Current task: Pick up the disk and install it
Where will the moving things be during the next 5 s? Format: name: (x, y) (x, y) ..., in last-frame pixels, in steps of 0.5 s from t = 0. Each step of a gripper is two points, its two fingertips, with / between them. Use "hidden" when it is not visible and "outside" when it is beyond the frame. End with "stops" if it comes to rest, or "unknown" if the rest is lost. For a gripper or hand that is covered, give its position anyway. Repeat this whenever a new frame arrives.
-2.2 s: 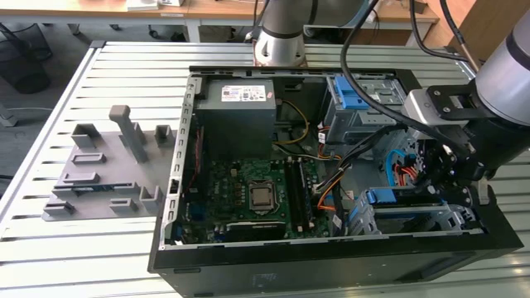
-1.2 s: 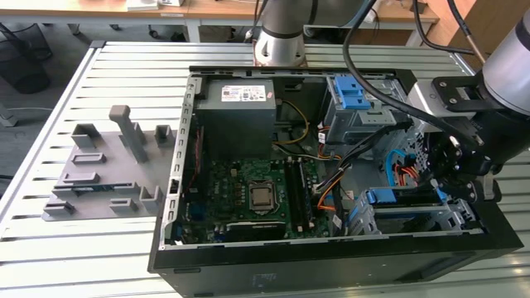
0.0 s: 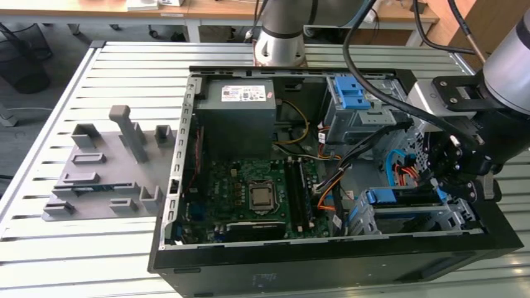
gripper: (426, 183)/(426, 184) (425, 183)/(425, 184) (425, 182)/(425, 182) (425, 180)/(425, 180) (416, 180)/(416, 181) (414, 180)/(414, 181) (416, 177)/(416, 177) (417, 173)/(417, 173) (415, 169)/(415, 169) (413, 164)/(413, 164) (413, 163)/(413, 163)

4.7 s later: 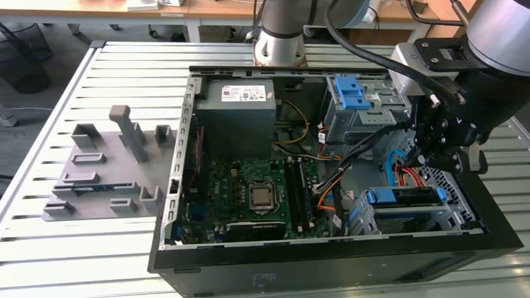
gripper: (413, 163)/(413, 163) (413, 162)/(413, 163) (413, 162)/(413, 163) (414, 162)/(414, 162) (413, 158)/(414, 161) (410, 153)/(412, 159) (405, 150)/(409, 159) (405, 151)/(408, 160) stops

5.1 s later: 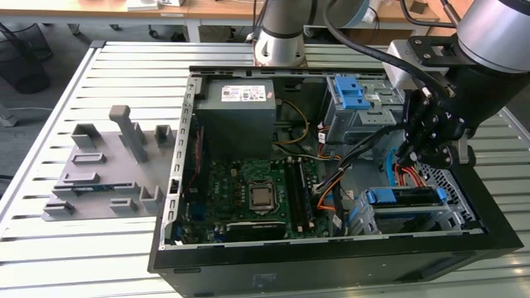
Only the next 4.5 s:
gripper: (403, 155)/(406, 163) (404, 157)/(405, 161) (404, 159)/(406, 163) (405, 163)/(407, 167) (406, 163)/(407, 168) (406, 166)/(408, 170) (406, 170)/(408, 174) (406, 174)/(408, 179) stops

